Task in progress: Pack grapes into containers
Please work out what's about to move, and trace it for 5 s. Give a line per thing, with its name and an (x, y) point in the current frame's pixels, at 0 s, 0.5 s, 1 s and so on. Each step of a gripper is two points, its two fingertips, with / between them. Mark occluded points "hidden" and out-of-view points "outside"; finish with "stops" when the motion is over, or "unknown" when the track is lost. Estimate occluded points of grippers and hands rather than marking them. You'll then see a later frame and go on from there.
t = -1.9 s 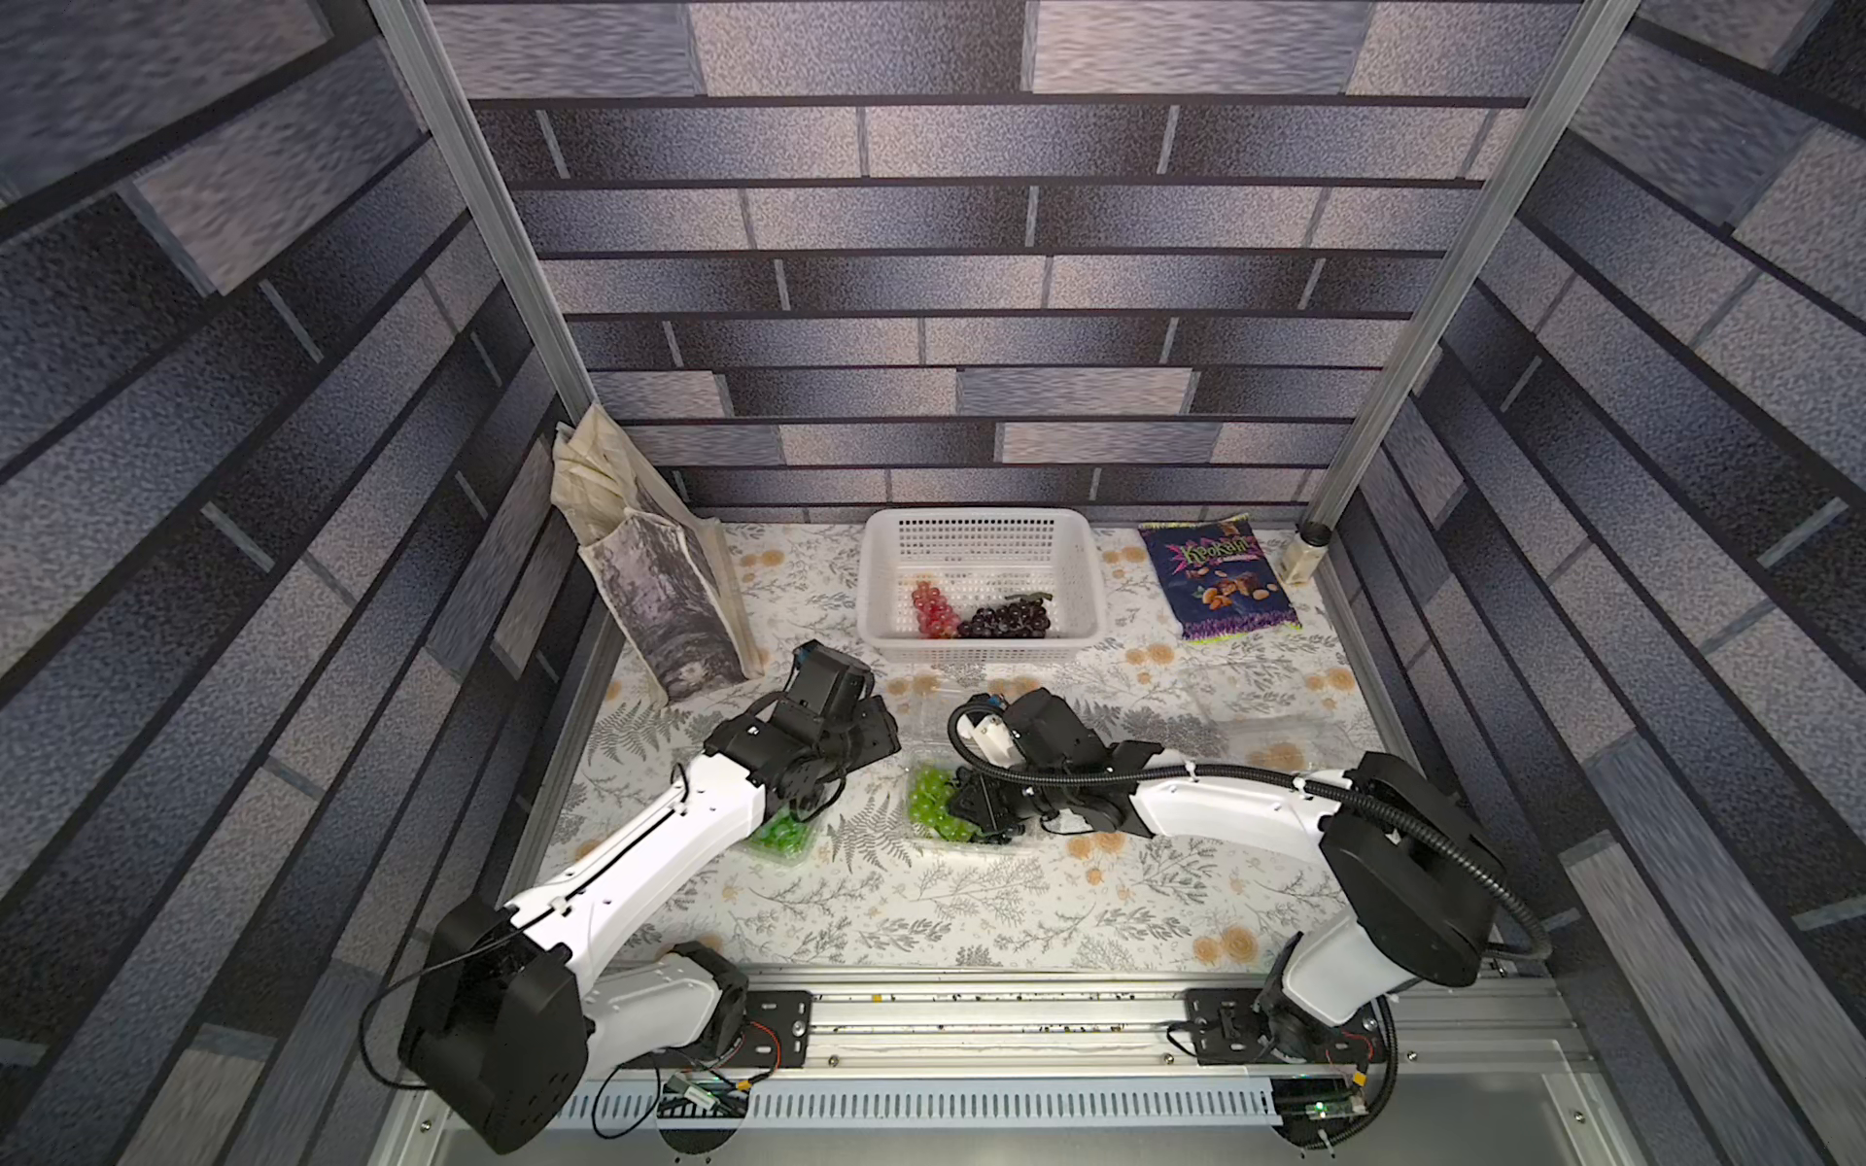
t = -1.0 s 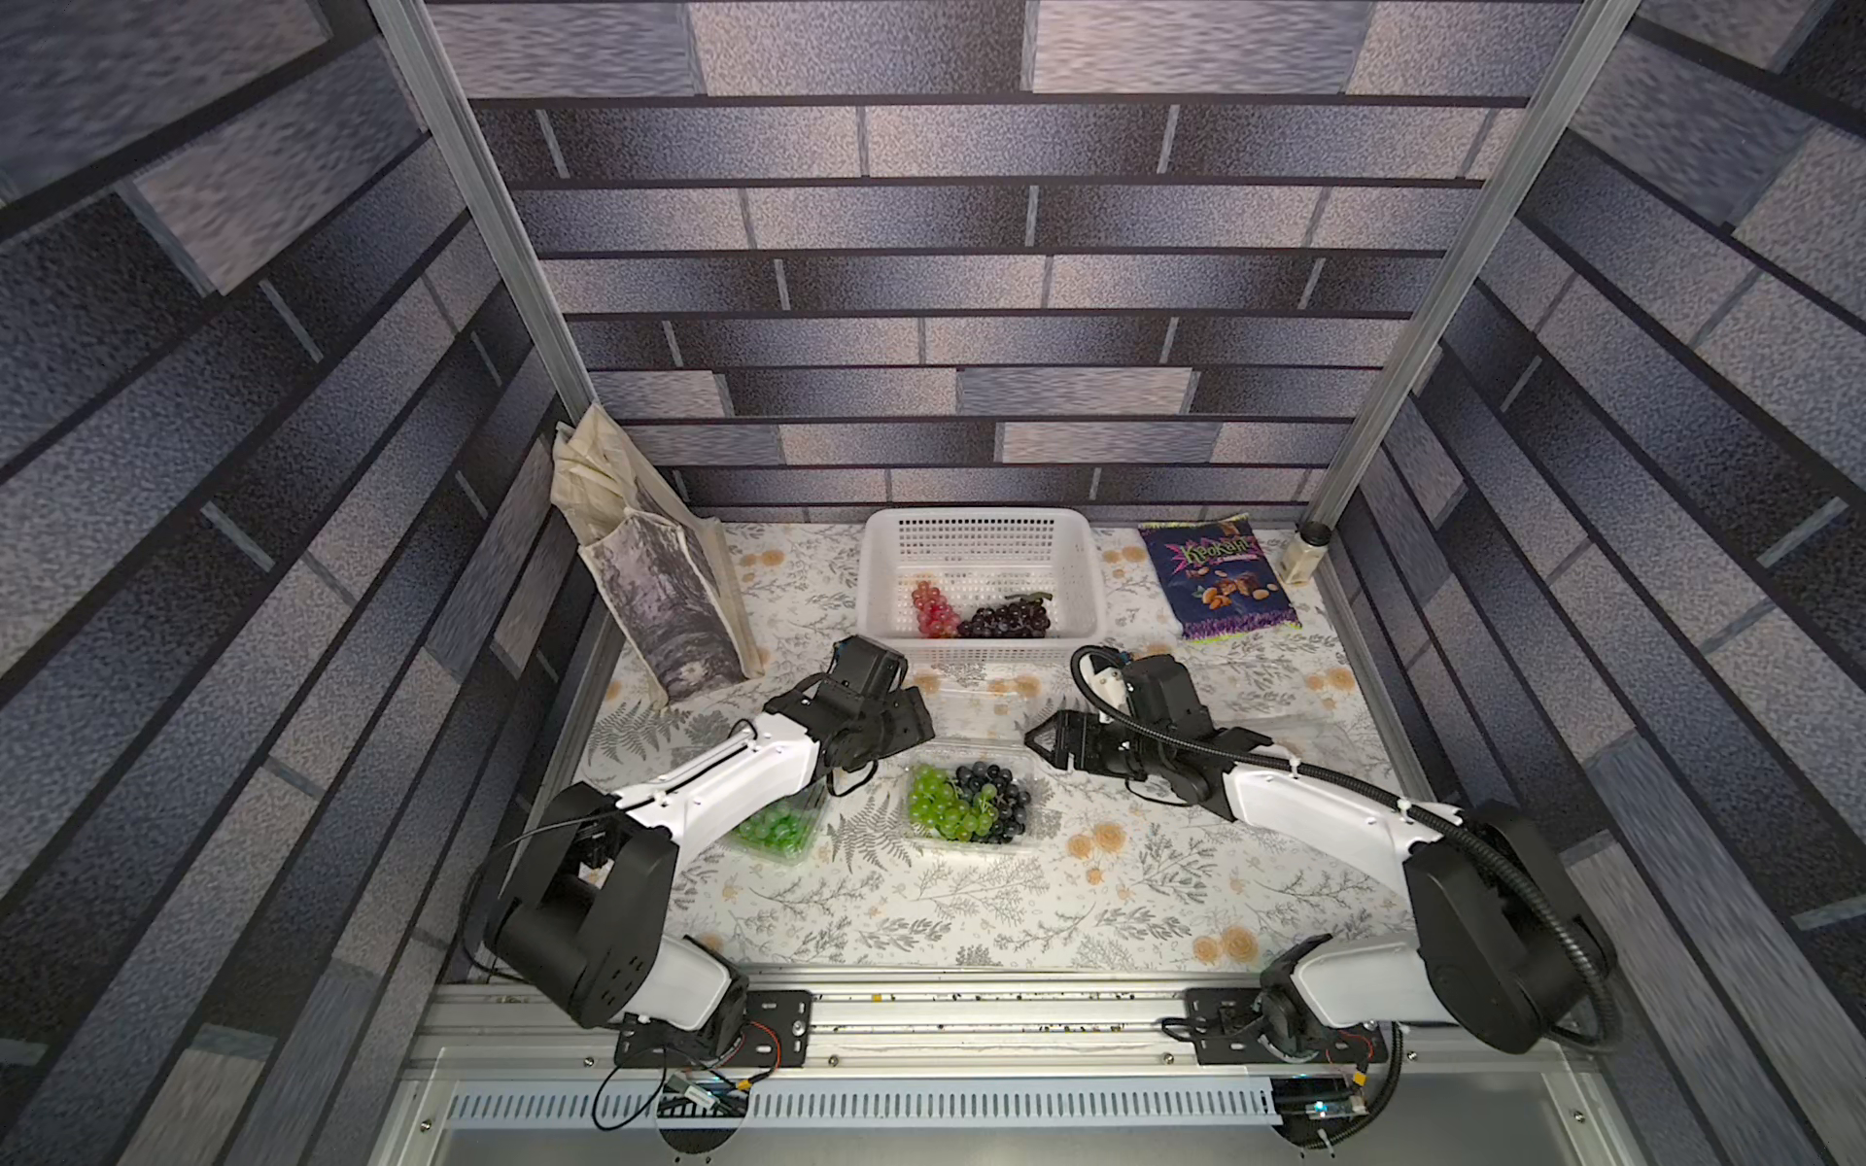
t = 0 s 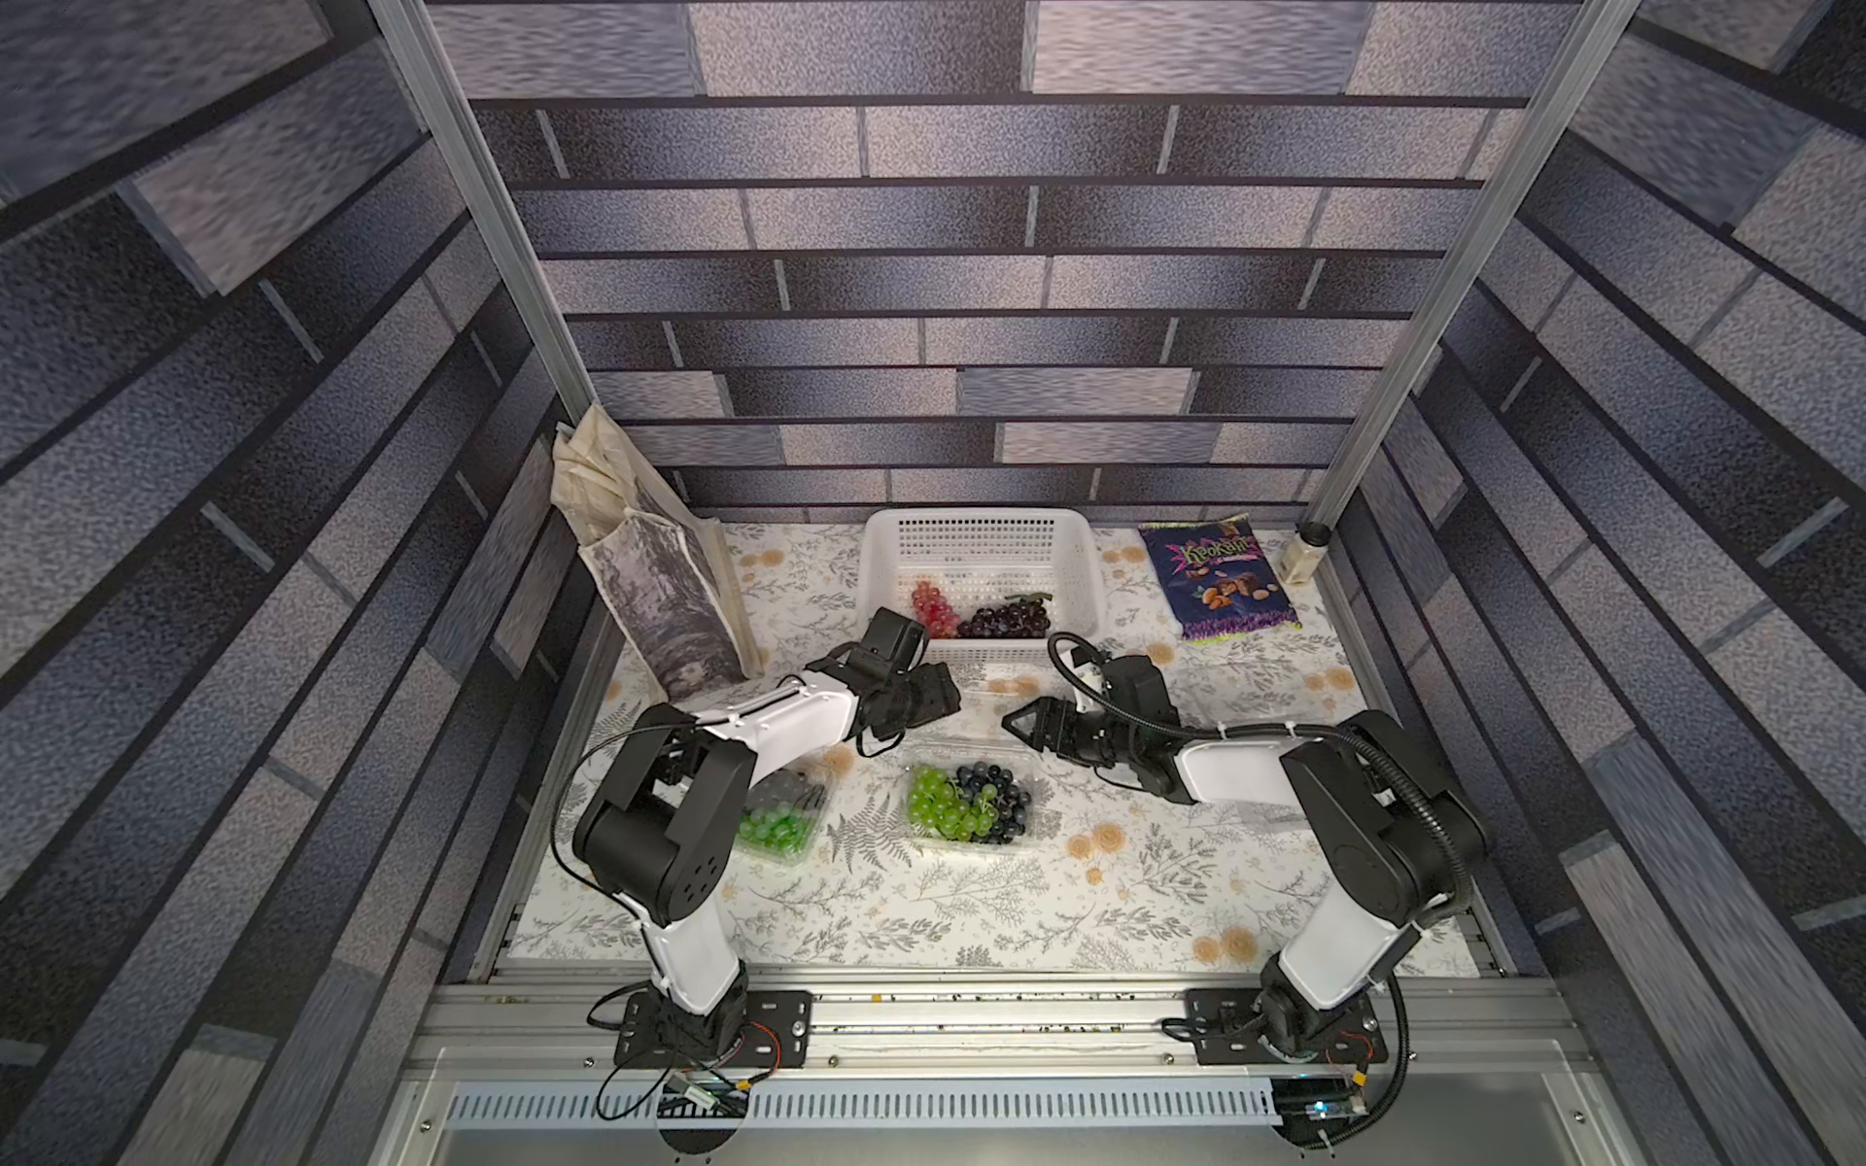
robot's left gripper: (912, 716)/(958, 696) (917, 714)/(963, 695) (920, 708)/(966, 690) (920, 717)/(967, 700) (919, 725)/(967, 708) (917, 703)/(965, 685) (907, 687)/(958, 668) (904, 675)/(958, 658) (929, 735)/(982, 730) (938, 798)/(991, 798) (938, 807)/(991, 806)
robot's right gripper: (1007, 720)/(1036, 732) (1007, 709)/(1034, 719) (1013, 704)/(1040, 710) (1015, 711)/(1043, 717) (1012, 722)/(1040, 728) (1005, 697)/(1036, 699) (1001, 685)/(1031, 685) (1000, 700)/(1025, 698) (1005, 774)/(1029, 765) (1027, 850)/(1045, 843) (1026, 895)/(1049, 888)

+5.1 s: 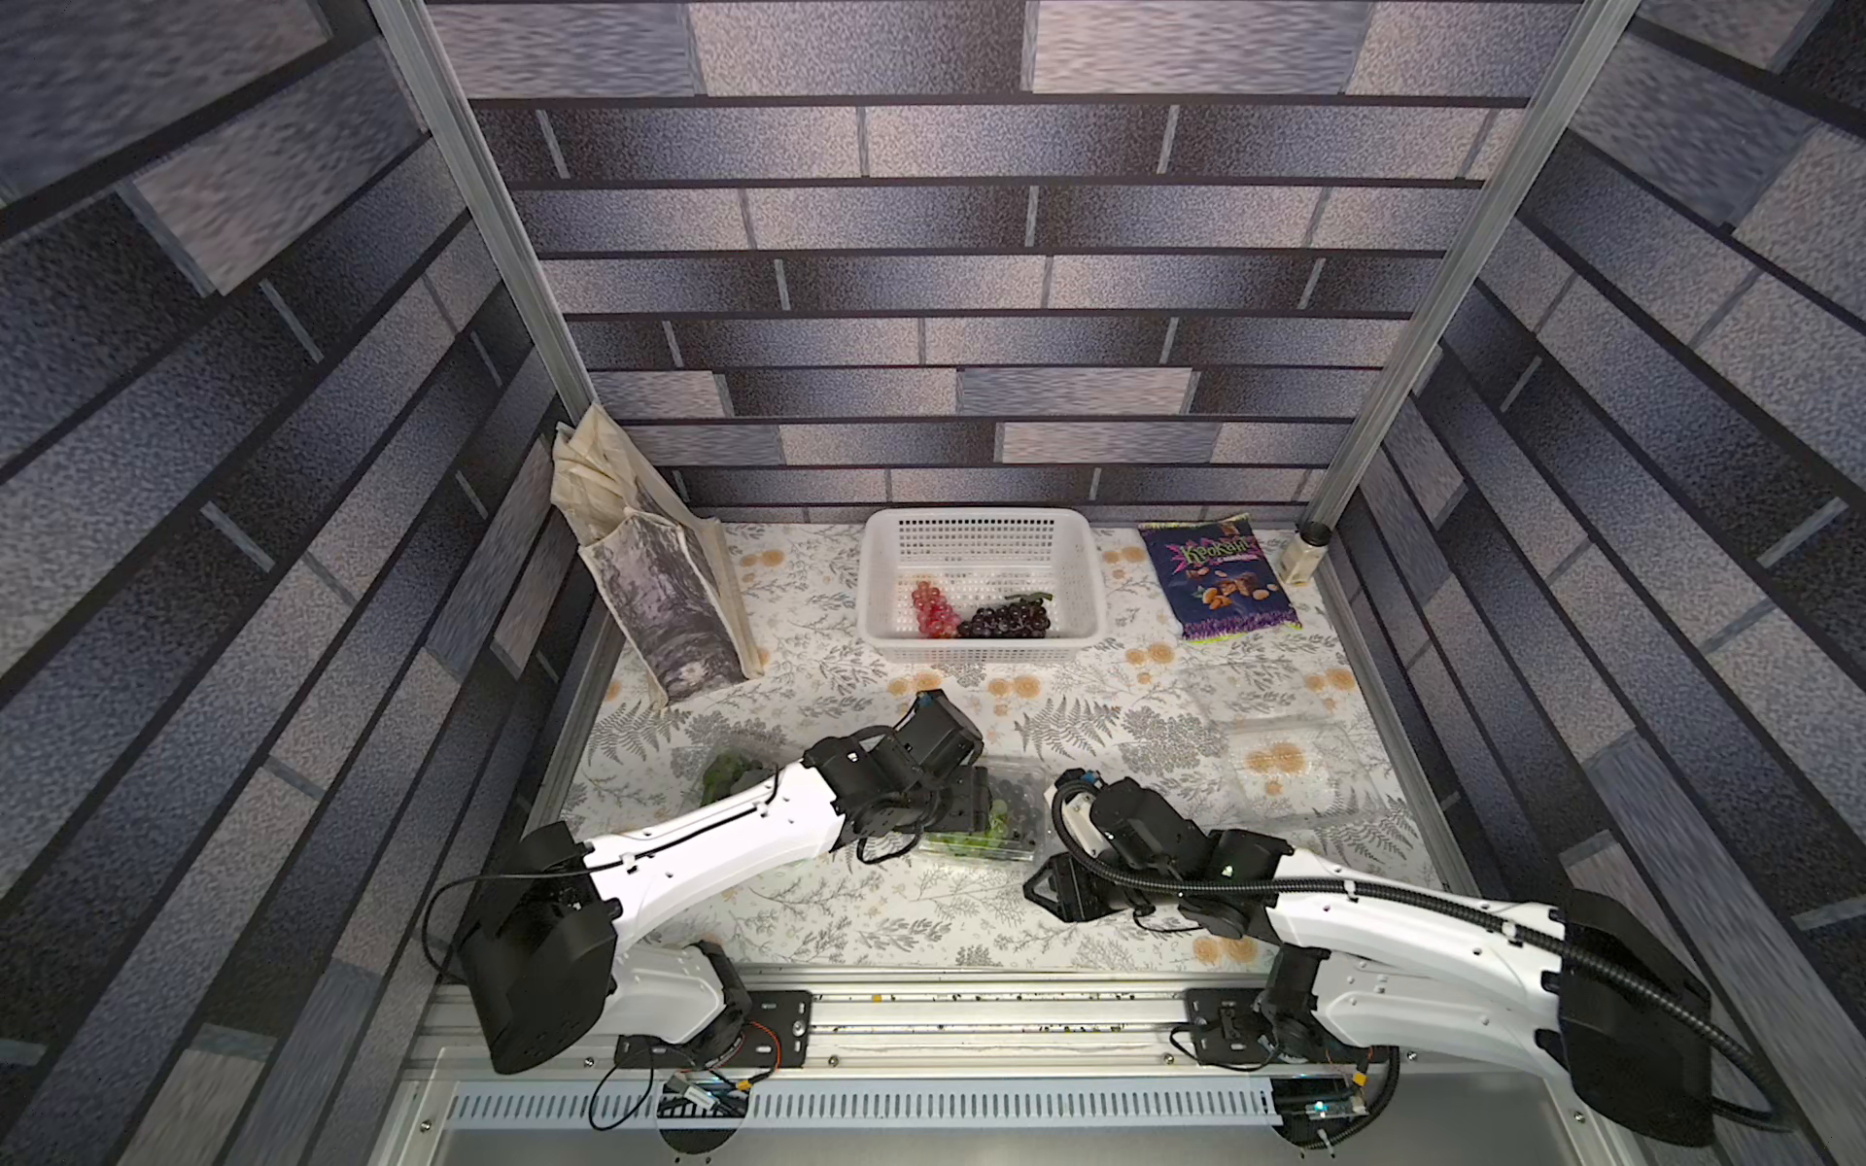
clear clamshell of green and black grapes: (980, 816) (959, 805) (940, 790) stops
robot's left gripper: (936, 806)/(989, 804) (917, 792)/(969, 785) (902, 780)/(954, 770) (914, 773)/(967, 768) (924, 773)/(977, 774) (923, 778)/(976, 781) (923, 778)/(976, 781) (922, 779)/(975, 782) (918, 767)/(972, 767) (871, 779)/(935, 767) (883, 800)/(946, 783)
robot's right gripper: (1025, 893)/(1049, 887) (1001, 871)/(1026, 863) (993, 820)/(1018, 815) (1002, 806)/(1029, 801) (1023, 791)/(1041, 796) (1014, 775)/(1023, 783) (1018, 768)/(1022, 774) (1017, 769)/(1018, 771) (1022, 758)/(1030, 765) (1031, 720)/(1068, 721) (1017, 735)/(1061, 736)

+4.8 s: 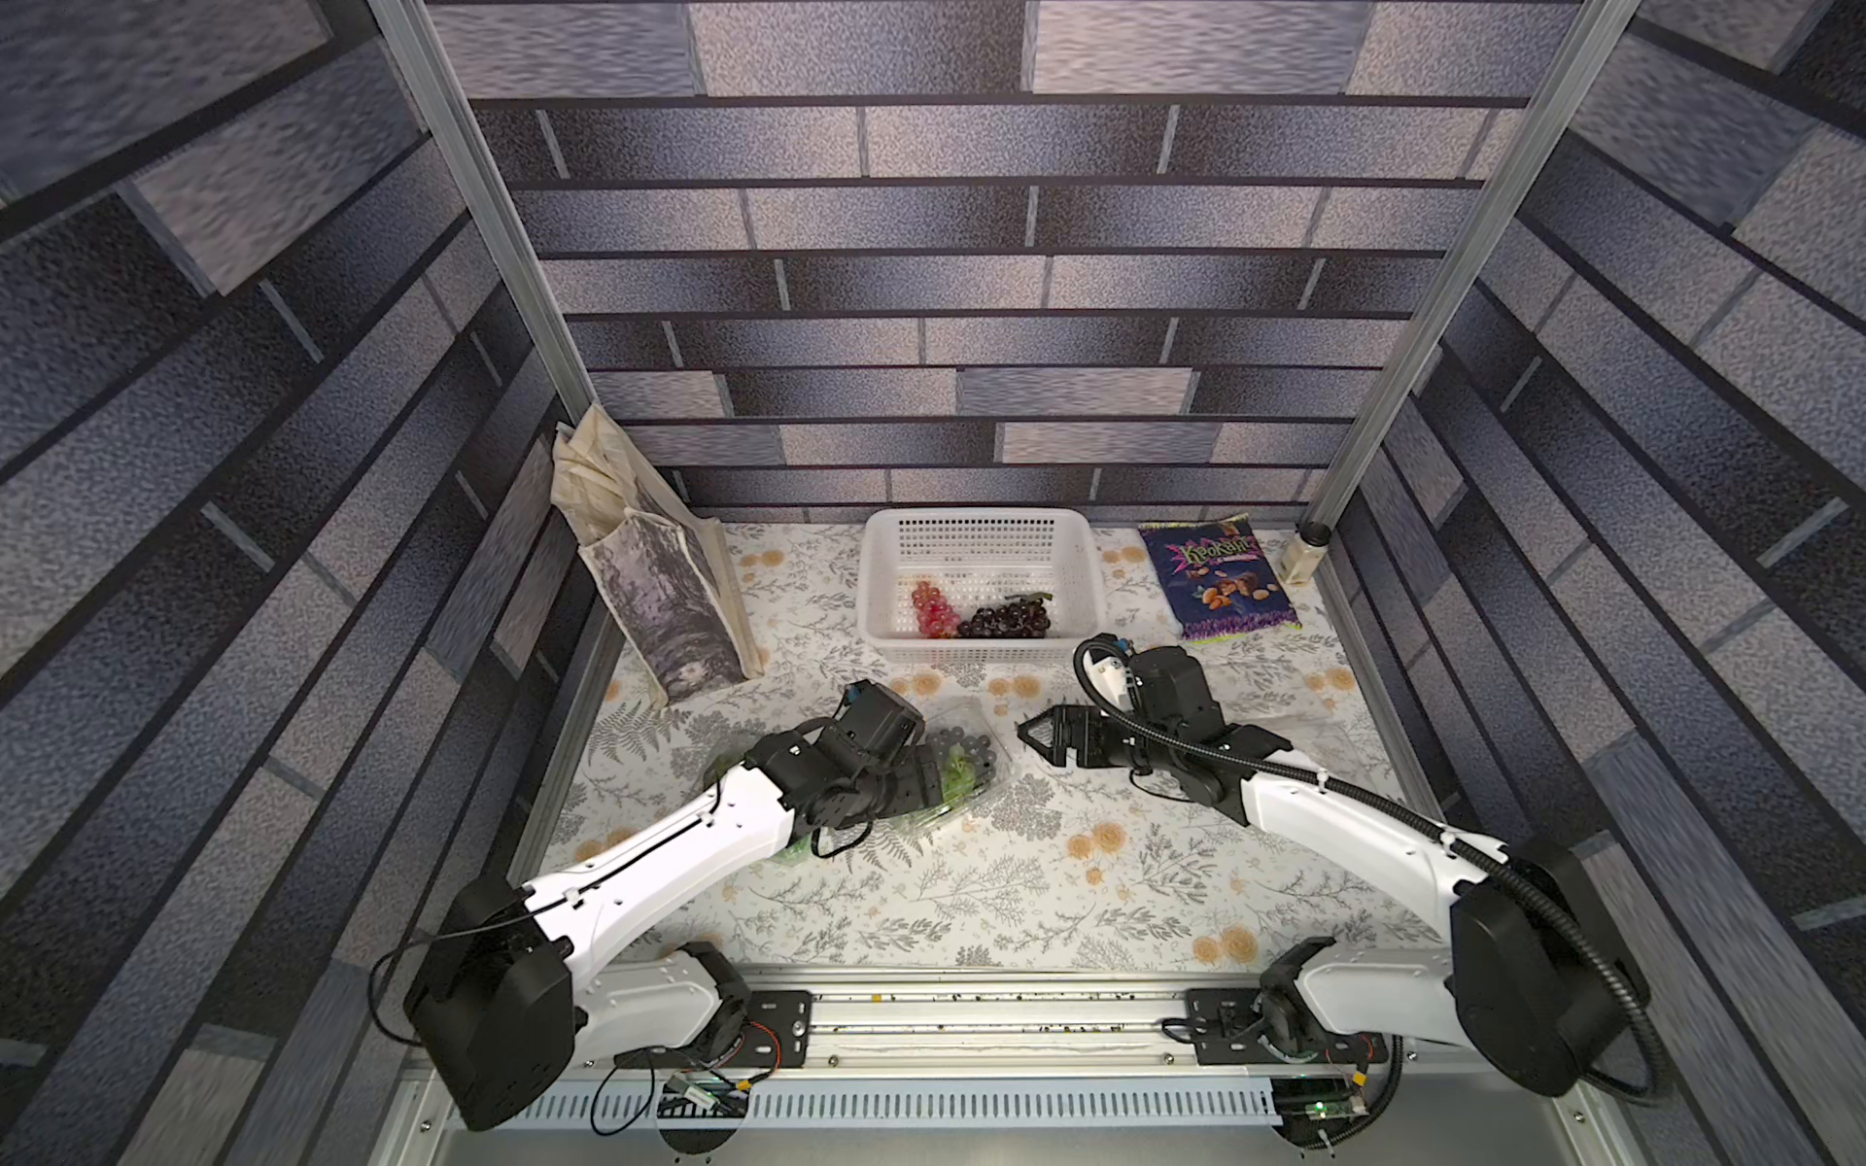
clear clamshell of green and black grapes: (933, 781) (948, 772) (971, 756) (1005, 745) (1026, 743) stops
robot's left gripper: (874, 799)/(938, 783) (893, 787)/(954, 771) (916, 755)/(977, 744) (949, 721)/(1008, 717) (943, 720)/(1001, 715) (922, 745)/(959, 737) (936, 758)/(964, 747) (944, 766)/(967, 755) (955, 765)/(973, 756) (963, 758)/(974, 751) (968, 753)/(975, 748)
robot's right gripper: (1021, 730)/(1066, 731) (1015, 733)/(1058, 735) (1015, 737)/(1060, 736) (1056, 735)/(1104, 733) (1060, 745)/(1108, 743) (1042, 722)/(1043, 722) (1022, 721)/(1023, 721) stops

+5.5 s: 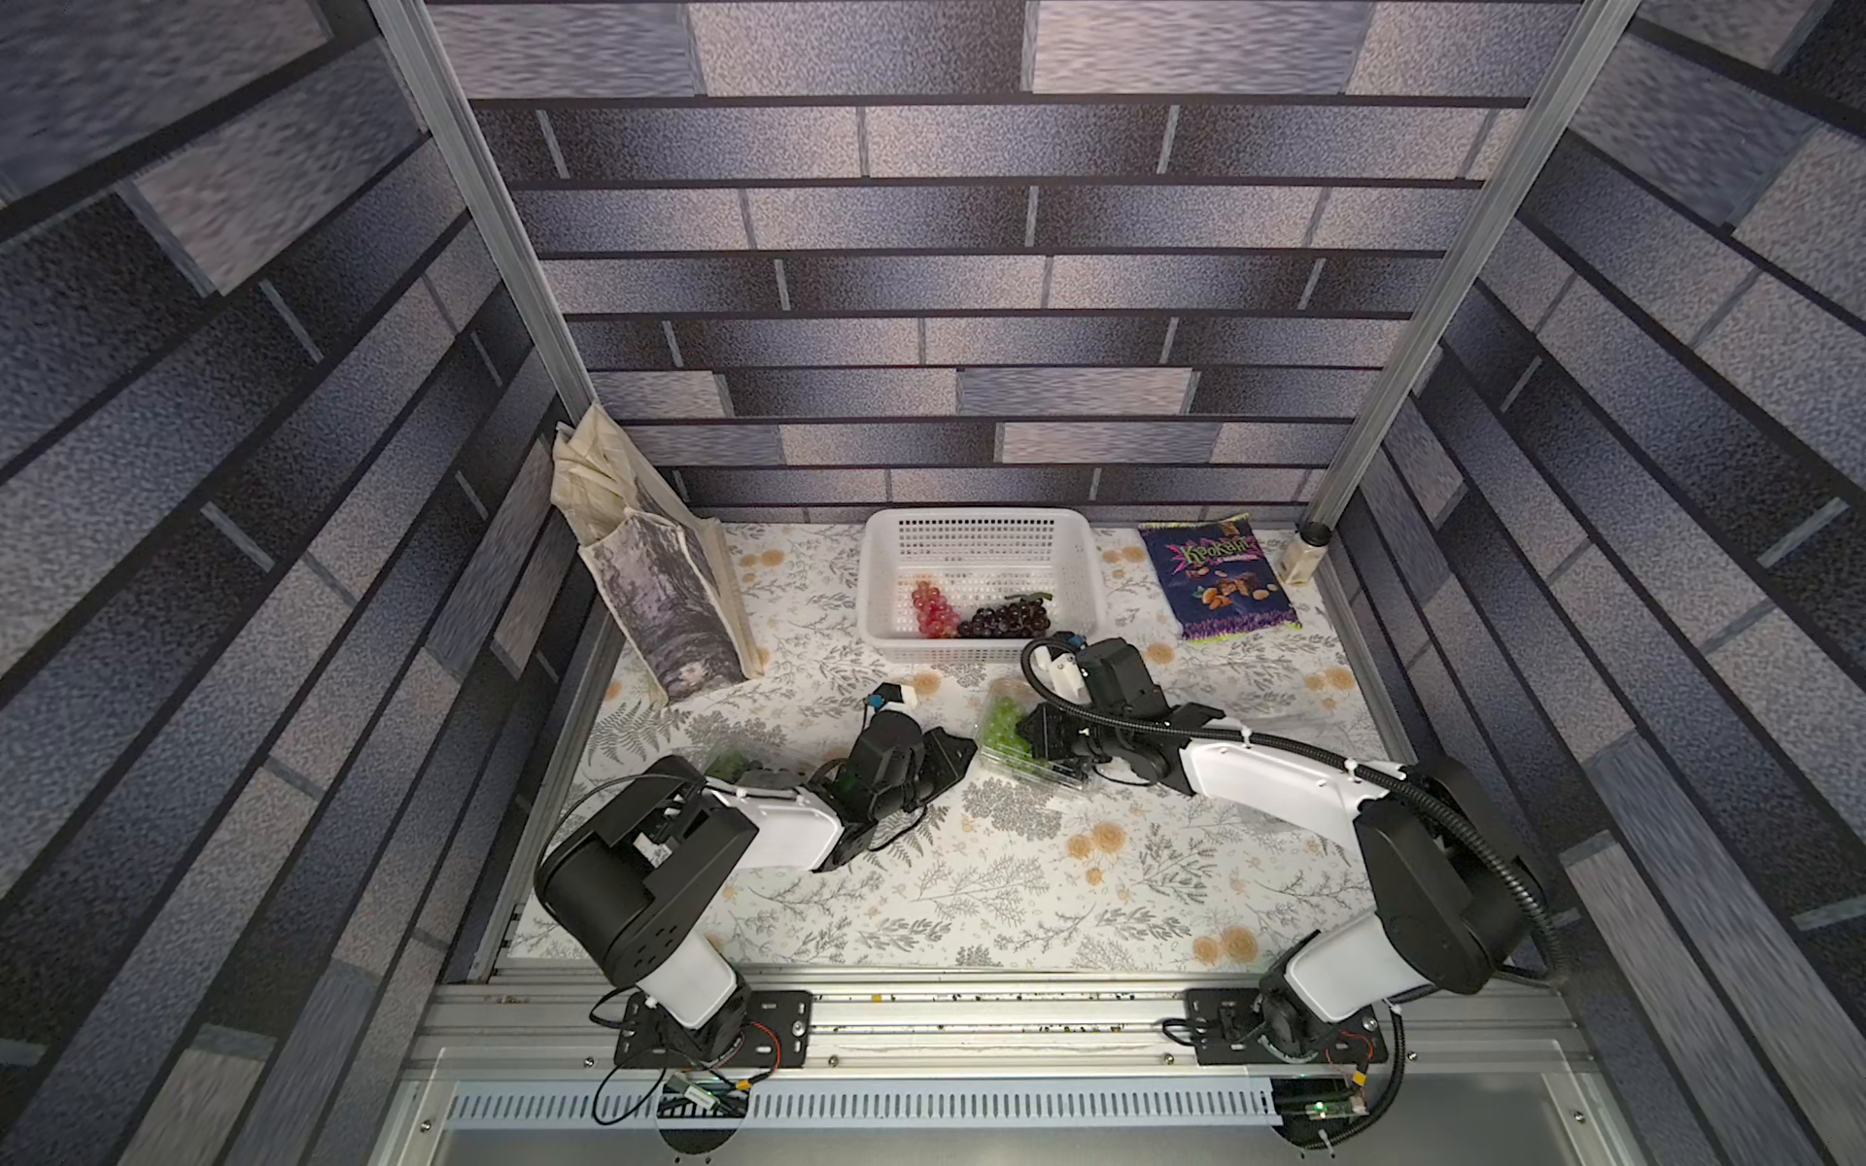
clear clamshell of green and black grapes: (1038, 740) (1041, 740) (1042, 739) (1043, 738) (1039, 738) (1025, 742) (965, 762) (924, 787) stops
robot's left gripper: (970, 752)/(975, 748) (973, 751)/(977, 748) (953, 763)/(973, 749) (911, 720)/(948, 703) (877, 734)/(918, 716) (873, 740)/(914, 722) (870, 743)/(912, 724) (871, 740)/(912, 720) (892, 749)/(936, 733) (937, 745)/(982, 734) (940, 735)/(983, 723)
robot's right gripper: (1017, 730)/(1017, 730) (1017, 730)/(1017, 730) (1023, 726)/(1023, 726) (1069, 698)/(1120, 697) (1075, 721)/(1131, 724) (1043, 726)/(1094, 727) (982, 737)/(1030, 731) (940, 760)/(987, 752) (992, 724)/(1048, 718) (1180, 746)/(1252, 761) (1179, 760)/(1245, 777)

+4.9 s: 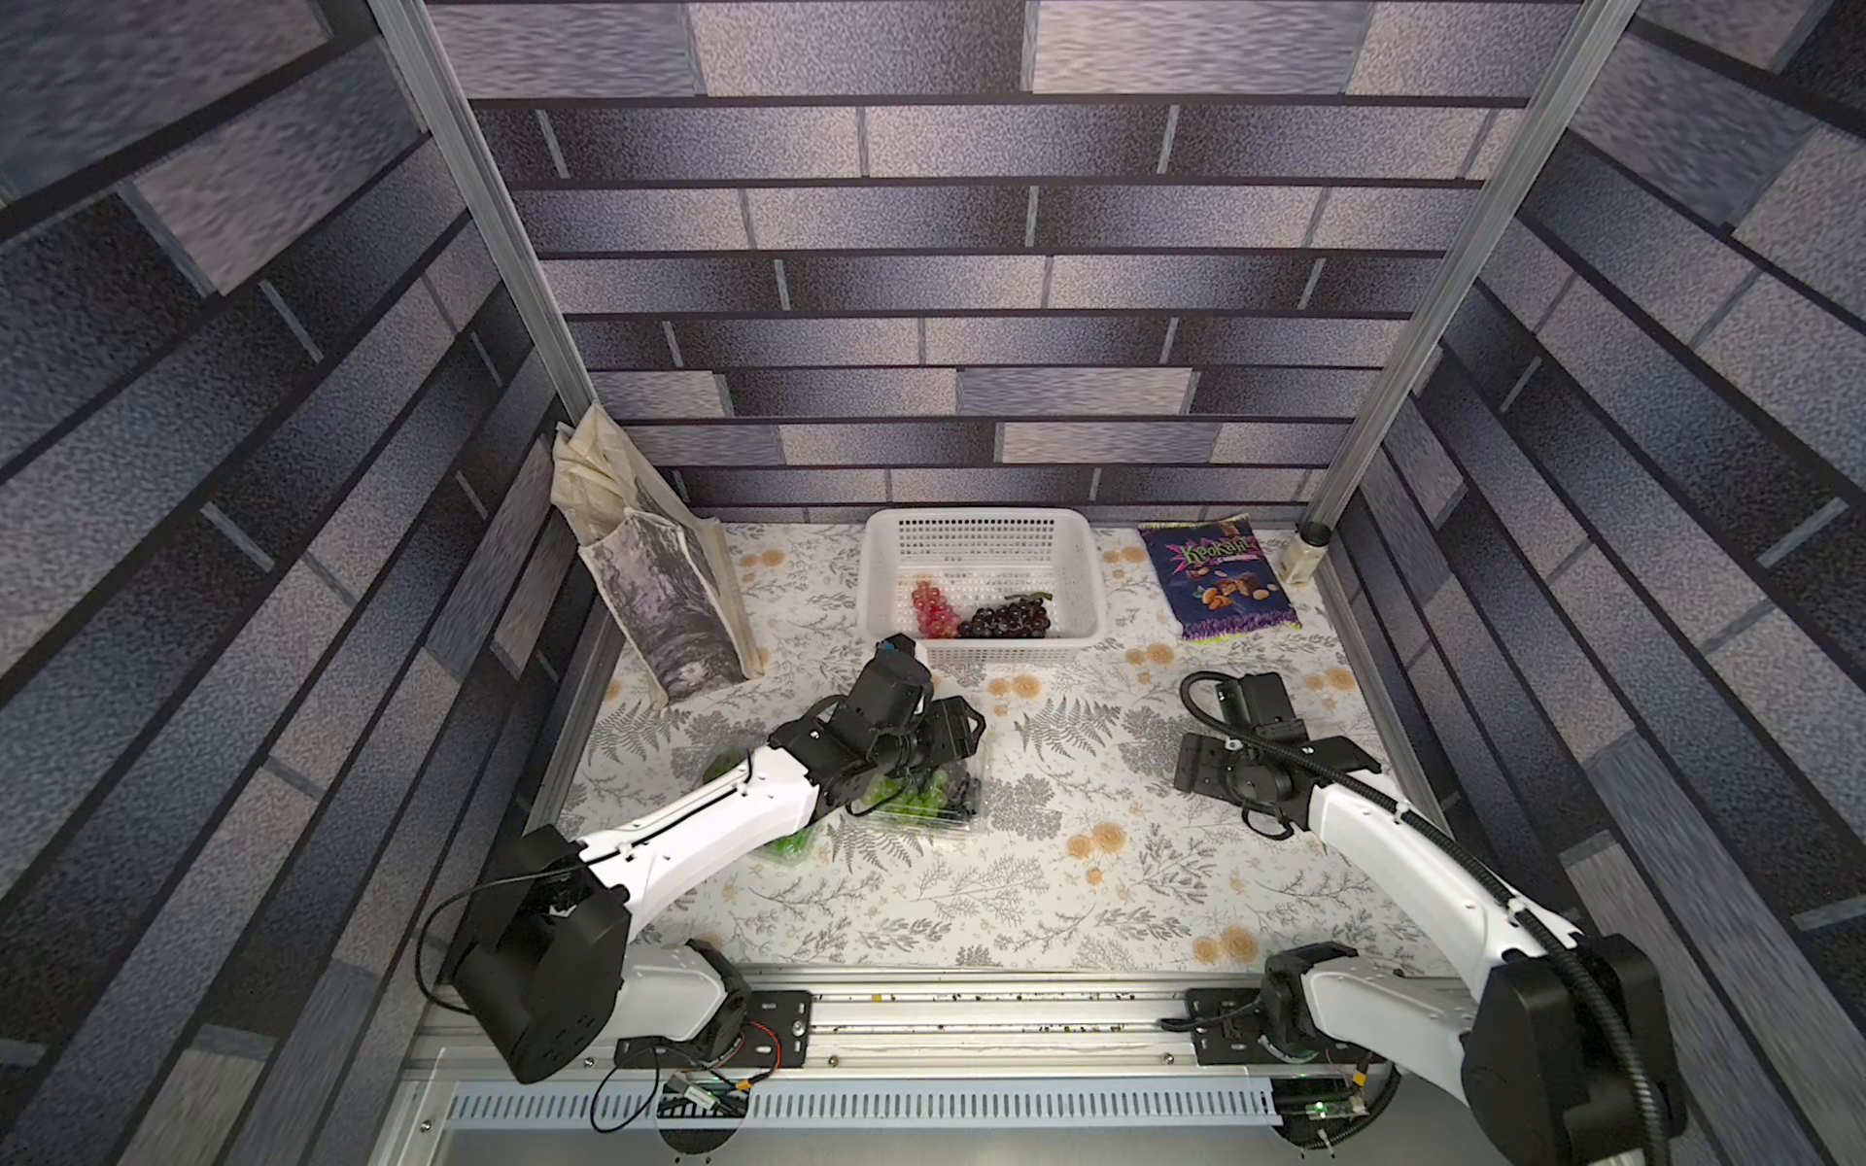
clear plastic clamshell: (1271, 775) (1247, 775) (1212, 778) (1155, 775) (1092, 773) (1060, 775) stops
robot's left gripper: (940, 736)/(983, 724) (938, 734)/(980, 721) (938, 732)/(980, 719) (927, 732)/(969, 717) (915, 731)/(956, 715) (914, 730)/(955, 715) (906, 735)/(950, 719) (901, 673)/(955, 646) (899, 652)/(951, 623) stops
robot's right gripper: (1185, 767)/(1253, 785) (1155, 756)/(1209, 772) (1121, 769)/(1155, 775) (1081, 759)/(1099, 760) (1024, 776)/(1039, 774) (998, 798)/(1015, 795) (1012, 754)/(1055, 746) (1029, 593)/(1070, 592) (1033, 611)/(1054, 609) (1020, 619)/(1048, 617) (1031, 616)/(1032, 616)

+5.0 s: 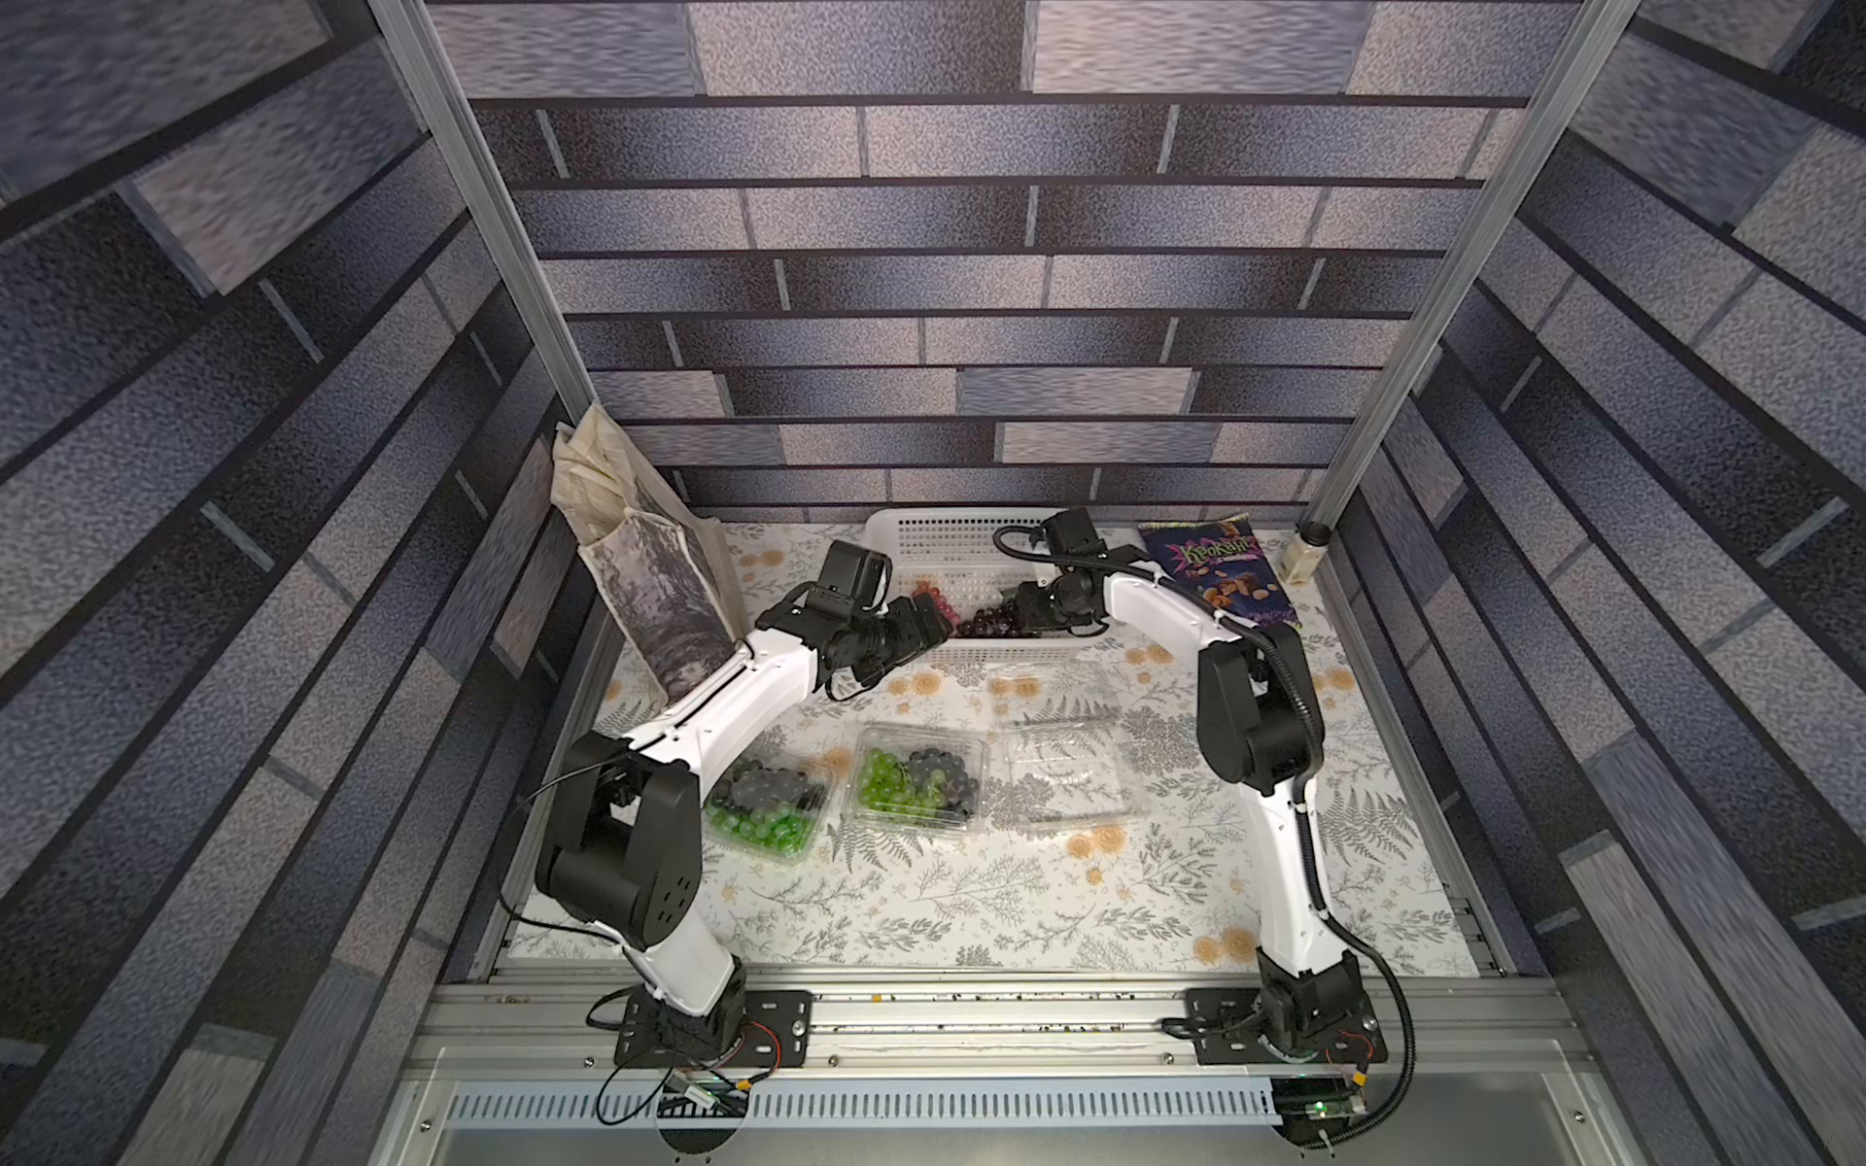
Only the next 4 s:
dark purple grape bunch: (1003, 618) (1026, 580) (1050, 566) (1060, 674) (1064, 735) (1060, 758) (1051, 772) stops
robot's left gripper: (900, 658)/(950, 629) (903, 660)/(952, 630) (909, 657)/(958, 628) (926, 684)/(979, 661) (935, 705)/(991, 685) (931, 714)/(988, 695) stops
robot's right gripper: (1031, 616)/(1032, 616) (1036, 558)/(1038, 558) (1065, 531)/(1067, 531) (1088, 640)/(1089, 640) (1075, 715)/(1077, 715) (1068, 728)/(1069, 728) (1062, 753)/(1063, 753) (1069, 762)/(1077, 762) (1075, 763)/(1106, 764)

